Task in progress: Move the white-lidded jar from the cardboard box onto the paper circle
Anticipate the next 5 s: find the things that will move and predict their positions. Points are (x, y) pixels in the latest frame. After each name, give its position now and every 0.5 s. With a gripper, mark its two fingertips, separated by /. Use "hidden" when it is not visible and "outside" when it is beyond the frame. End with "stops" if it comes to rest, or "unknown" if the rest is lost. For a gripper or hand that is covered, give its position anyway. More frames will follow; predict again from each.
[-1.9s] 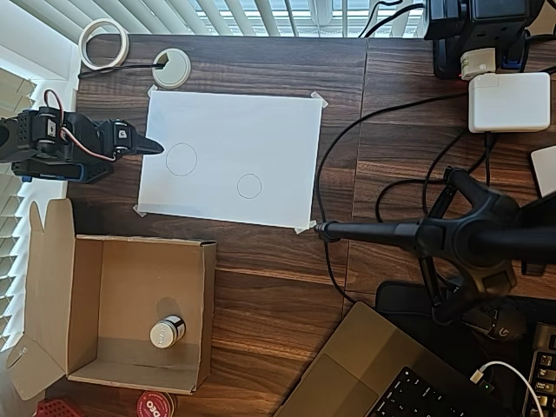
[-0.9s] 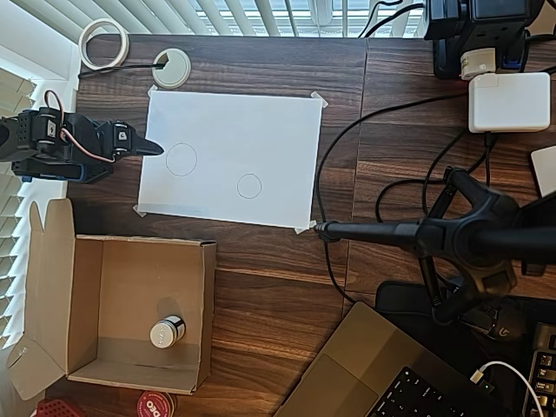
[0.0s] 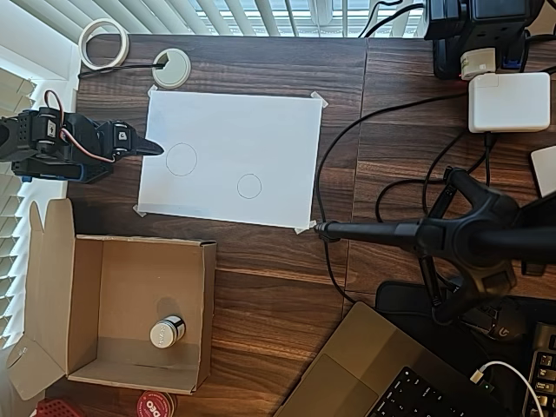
black robot gripper: (163, 151)/(162, 153) (171, 146)/(165, 156) (174, 153)/(164, 173) (165, 212)/(149, 241) (165, 321)/(139, 339) (173, 358)/(143, 371) (186, 342)/(154, 360) (190, 329)/(158, 348) (185, 332)/(156, 350) stops

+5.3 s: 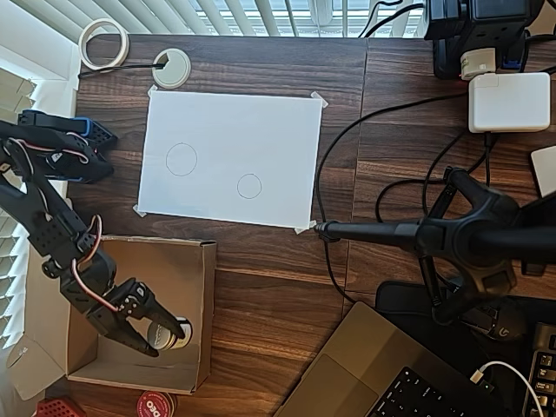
white-lidded jar: (169, 334) (212, 255) (225, 226) (239, 198) (247, 184) (245, 186) stops
black robot gripper: (184, 336)/(158, 355) (225, 248)/(207, 275) (240, 218)/(225, 246) (254, 188)/(244, 216) (263, 172)/(255, 200) (262, 175)/(254, 203) (260, 175)/(253, 203) (261, 175)/(255, 203) (260, 175)/(253, 202) (264, 168)/(256, 203) (257, 154)/(248, 189)

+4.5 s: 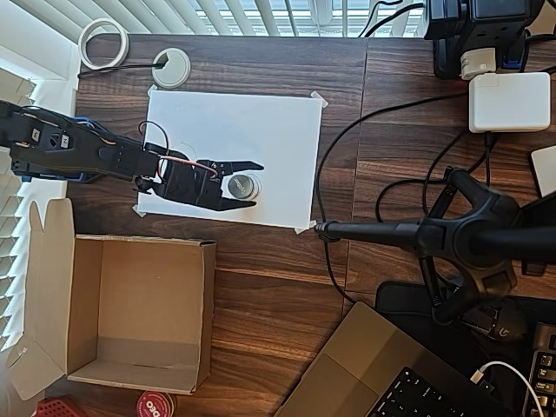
black robot gripper: (264, 168)/(256, 203) (257, 154)/(248, 189) (199, 149)/(197, 151) (169, 148)/(167, 151) (163, 150)/(162, 152) stops

